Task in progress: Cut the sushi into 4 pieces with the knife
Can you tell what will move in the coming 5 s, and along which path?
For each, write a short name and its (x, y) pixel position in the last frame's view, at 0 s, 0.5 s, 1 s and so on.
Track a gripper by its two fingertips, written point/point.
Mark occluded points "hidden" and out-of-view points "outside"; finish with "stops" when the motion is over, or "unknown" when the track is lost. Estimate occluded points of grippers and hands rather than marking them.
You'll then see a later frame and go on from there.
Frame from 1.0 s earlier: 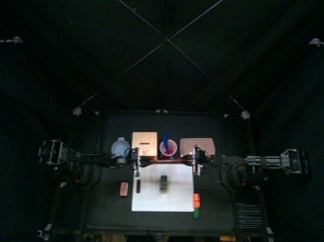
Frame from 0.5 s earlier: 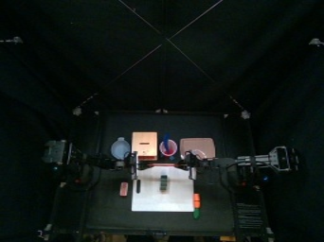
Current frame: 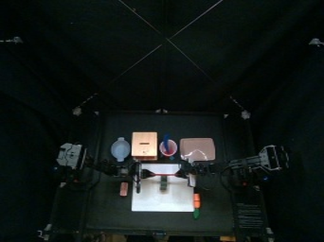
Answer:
red knife: (167, 175) (167, 176) (167, 177) (167, 178) (167, 178) (166, 178) (166, 177) (167, 176) (167, 180) stops
robot's right gripper: (178, 178)/(178, 178) (179, 179)/(179, 179) (179, 179)/(179, 179) (178, 180)/(178, 179) (178, 180)/(178, 179) (178, 181)/(178, 181) (178, 179)/(178, 178) (178, 181)/(178, 181) (179, 184)/(179, 183) stops

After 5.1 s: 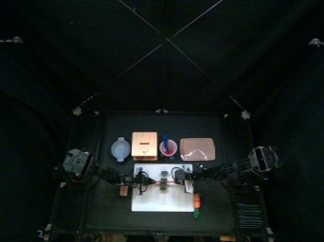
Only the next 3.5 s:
red knife: (166, 182) (166, 183) (166, 182) (166, 186) (166, 187) (165, 189) stops
robot's left gripper: (154, 179)/(154, 180) (155, 179)/(155, 180) (156, 182)/(156, 183) (155, 183)/(155, 184) (155, 186)/(155, 187) (155, 186)/(155, 187) stops
robot's right gripper: (177, 185)/(177, 185) (178, 184)/(178, 183) (178, 187)/(178, 186) (178, 187)/(178, 187) (179, 190)/(179, 190) (178, 191)/(178, 190) stops

